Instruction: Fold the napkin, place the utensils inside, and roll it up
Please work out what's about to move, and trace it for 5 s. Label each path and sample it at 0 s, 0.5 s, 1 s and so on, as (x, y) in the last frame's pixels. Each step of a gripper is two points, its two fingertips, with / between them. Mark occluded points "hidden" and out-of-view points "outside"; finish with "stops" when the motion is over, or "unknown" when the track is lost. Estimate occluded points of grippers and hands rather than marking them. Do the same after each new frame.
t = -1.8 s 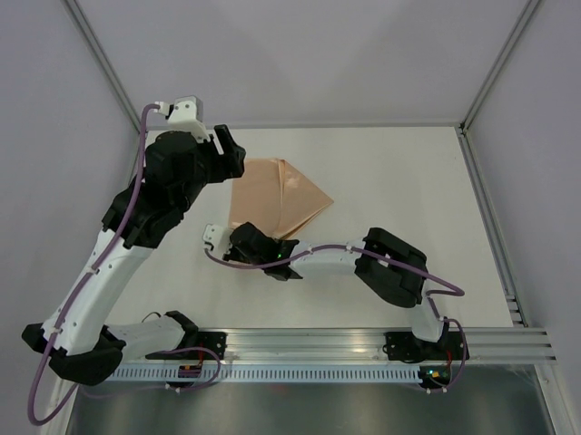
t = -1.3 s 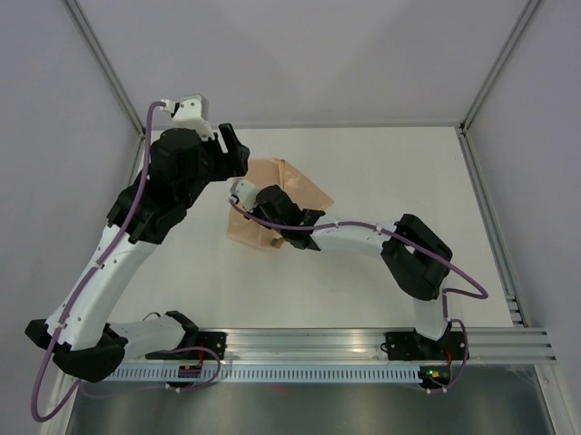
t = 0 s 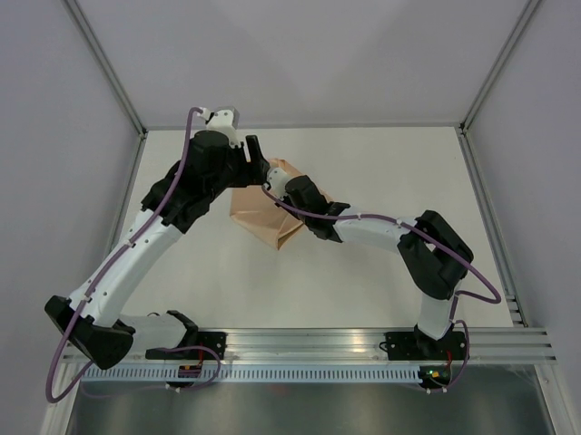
robot's left gripper: (242, 165)/(267, 164) (251, 178)/(273, 178) (262, 188)/(277, 187) (256, 188)/(275, 186) (246, 184)/(265, 182) (231, 184)/(251, 180) (234, 189)/(252, 186) (243, 198)/(261, 196) (254, 206)/(271, 205) (267, 213)/(286, 213) (278, 201)/(297, 202)
robot's right gripper: (295, 196)/(295, 196) (304, 192)/(304, 192) (312, 202)/(312, 202) (315, 201)/(315, 201) (315, 197)/(315, 197) (322, 195)/(322, 195) (327, 195)/(327, 195) (326, 193)/(326, 193) (327, 191)/(333, 187) (329, 190)/(338, 185) (335, 174)/(345, 171)

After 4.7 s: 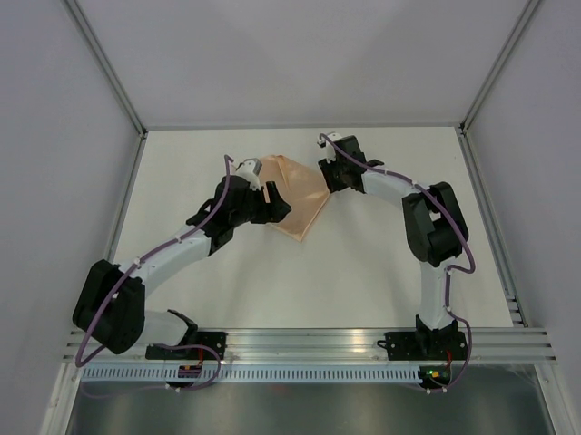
robot's left gripper: (271, 207)/(290, 208) (280, 196)/(300, 197) (295, 188)/(316, 192) (305, 203)/(324, 211) (311, 203)/(327, 211) (314, 208)/(327, 218) (317, 209)/(327, 217) (317, 209)/(327, 217) (315, 209)/(323, 215) (315, 209)/(320, 212) (315, 209)/(315, 210)
robot's right gripper: (329, 185)/(339, 180) (346, 173)/(356, 170) (390, 166)/(402, 164) (395, 174)/(406, 174) (394, 177)/(405, 177) (394, 178)/(404, 178) (397, 178)/(405, 178) stops

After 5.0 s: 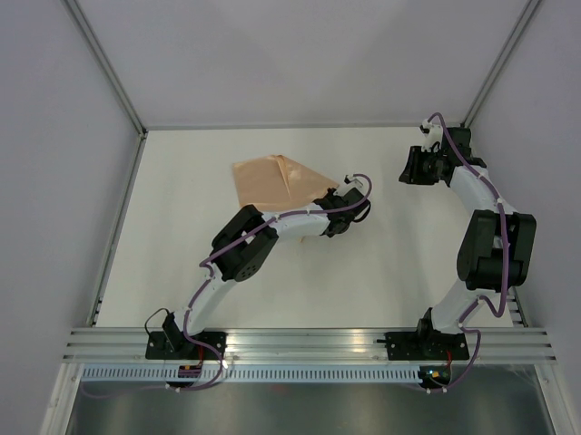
peach cloth napkin: (283, 193) (284, 195) (289, 204) (300, 218) (309, 228) stops
robot's left gripper: (315, 209)/(315, 210) (315, 210)/(315, 210) (316, 224)/(316, 224) (321, 243)/(321, 243) (328, 260)/(328, 260) (329, 261)/(335, 269) (319, 257)/(330, 271) (308, 254)/(320, 266) (291, 238)/(305, 245) (257, 241)/(270, 240) (251, 244)/(264, 242)
robot's right gripper: (401, 178)/(409, 179) (401, 179)/(409, 179) (400, 176)/(409, 175) (395, 194)/(402, 190) (370, 230)/(376, 217) (361, 247)/(365, 232) (359, 237)/(364, 222) (357, 233)/(362, 219) (358, 229)/(361, 223) (366, 234)/(368, 231) (362, 245)/(363, 242)

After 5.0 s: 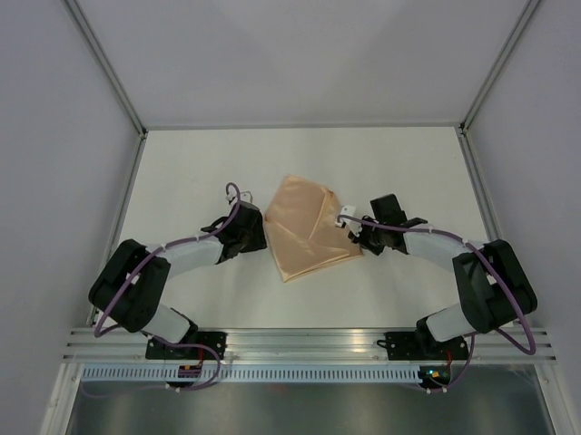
robot's left gripper: (252, 243)/(265, 241) (260, 231)/(272, 229) (263, 223)/(274, 221) (261, 210)/(274, 208) (247, 190)/(263, 186) (244, 191)/(260, 187) (244, 194)/(260, 191) (243, 197)/(260, 194) (244, 196)/(261, 194) (244, 203)/(261, 201) (241, 209)/(256, 208)
robot's right gripper: (361, 246)/(362, 244) (359, 255)/(360, 252) (354, 261)/(354, 258) (355, 260)/(357, 254) (333, 263)/(335, 239) (318, 280)/(317, 254) (311, 281)/(309, 260) (307, 273)/(306, 259) (304, 266)/(303, 263) stops

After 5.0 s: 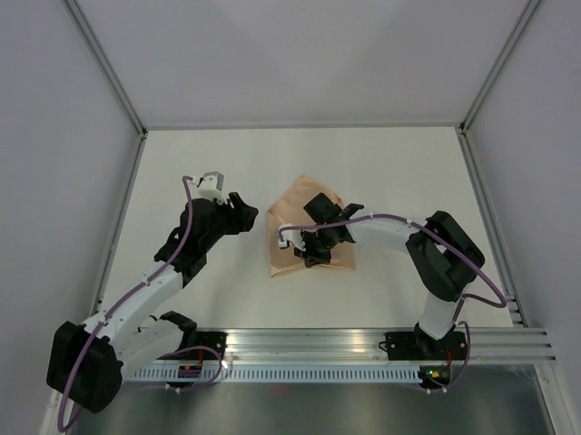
peach cloth napkin: (309, 230) (312, 234) (316, 238) (317, 238) (318, 238) (319, 238) (316, 239) stops
robot's left gripper: (241, 210)/(256, 209) (236, 216)/(251, 218) (260, 230)/(277, 239) (291, 247)/(307, 263) (304, 258)/(317, 277) (311, 264)/(322, 283) (317, 273)/(320, 278) stops
robot's right gripper: (307, 266)/(307, 266) (312, 271)/(312, 271) (317, 274)/(317, 274) (318, 275)/(318, 275) (319, 275)/(319, 275) (320, 276)/(320, 276) (321, 276)/(321, 276) (322, 276)/(323, 275) (327, 256)/(329, 250) (346, 229)/(350, 222) (357, 236)/(363, 222)

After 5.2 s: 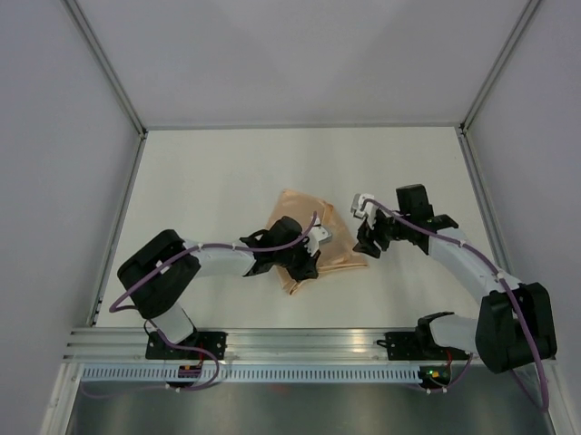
peach cloth napkin: (312, 241) (315, 242) (316, 243) (317, 243) (324, 238) (326, 235) (328, 234) (331, 234) stops
robot's left gripper: (317, 275)/(317, 275) (321, 277)/(321, 277) (322, 276)/(322, 276) (322, 276)/(322, 276) (317, 270)/(321, 275) (300, 248)/(312, 255) (288, 222)/(303, 230) (308, 239)/(322, 256) (326, 252)/(333, 273) (330, 259)/(334, 277) (336, 269)/(336, 269)
robot's right gripper: (353, 249)/(357, 231) (338, 273)/(338, 250) (336, 286)/(333, 262) (331, 276)/(331, 269) (331, 274)/(331, 273) (329, 269)/(329, 269) (336, 269)/(336, 268) stops

